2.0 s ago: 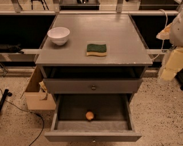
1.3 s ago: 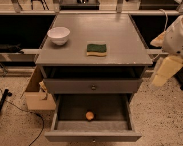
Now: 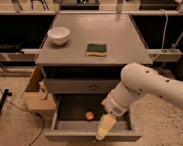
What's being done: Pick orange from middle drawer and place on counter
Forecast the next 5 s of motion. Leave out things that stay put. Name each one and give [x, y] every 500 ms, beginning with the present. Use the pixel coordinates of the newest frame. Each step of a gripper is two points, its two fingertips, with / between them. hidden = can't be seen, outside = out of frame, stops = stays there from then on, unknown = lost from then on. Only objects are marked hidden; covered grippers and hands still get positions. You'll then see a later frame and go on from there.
robot gripper: [99, 138]/[102, 103] [101, 138]/[103, 103] [104, 139]/[108, 104] [104, 136]/[109, 103] [102, 133]/[109, 102] [99, 130]/[108, 101] [97, 127]/[108, 100] [96, 125]/[108, 99] [103, 128]/[117, 107] [109, 132]/[125, 117] [105, 135]/[123, 120]

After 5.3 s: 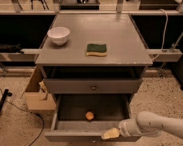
robot gripper: [102, 137]/[121, 122] [96, 133]/[114, 118] [93, 131]/[110, 116] [91, 129]/[108, 115] [90, 128]/[106, 114] [88, 125]/[104, 112] [84, 121]/[101, 108] [86, 123]/[102, 110] [87, 124]/[103, 112] [87, 125]/[103, 113] [82, 125]/[98, 113]

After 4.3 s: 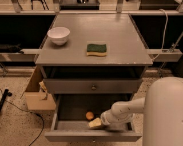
robot gripper: [88, 125]/[104, 113] [84, 125]/[99, 113] [79, 125]/[94, 113] [79, 124]/[94, 112] [78, 122]/[93, 110] [76, 119]/[91, 108] [75, 117]/[90, 105] [76, 114]/[91, 104] [77, 115]/[92, 105] [80, 115]/[92, 106] [83, 114]/[93, 108]

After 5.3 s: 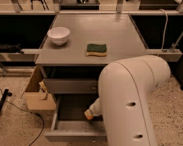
orange: [90, 116] [92, 116] [92, 115] hidden hidden hidden hidden hidden hidden [100, 112] [102, 112]
robot gripper: [85, 114]/[93, 109] [85, 114]/[93, 109] [81, 117]/[96, 107] [83, 119]/[98, 108] [85, 118]/[98, 109] [88, 116]/[97, 110] [89, 115]/[97, 110] [89, 115]/[97, 110] [92, 114]/[100, 110] [95, 114]/[103, 109] [97, 113]/[105, 108]

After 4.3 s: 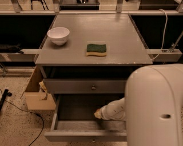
orange: [99, 113] [101, 112] [103, 111] [104, 110] [106, 109] [109, 108] [114, 103] [114, 99] [117, 91] [118, 85] [120, 84]
robot gripper: [95, 114]/[103, 109] [96, 114]/[104, 109] [97, 113]/[106, 108] [99, 112]/[108, 107] [100, 111]/[110, 106] [103, 110]/[113, 104] [107, 106]/[118, 99] [108, 102]/[119, 94] [110, 94]/[122, 86] [112, 87]/[124, 80] [113, 86]/[125, 78]

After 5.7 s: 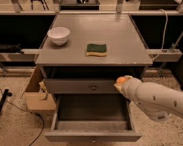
orange: [122, 82] [126, 75] [125, 72] [134, 78] [139, 79] [132, 68] [128, 57] [128, 51] [124, 35] [122, 28] [123, 29]
robot gripper: [114, 85]/[127, 76] [119, 78]/[131, 70] [118, 74]/[131, 66] [125, 80]/[140, 72] [128, 81]/[145, 72] [122, 71]/[137, 61] [119, 61]/[134, 50] [118, 55]/[134, 44] [115, 39]/[131, 29] [113, 32]/[129, 21] [114, 32]/[130, 22]

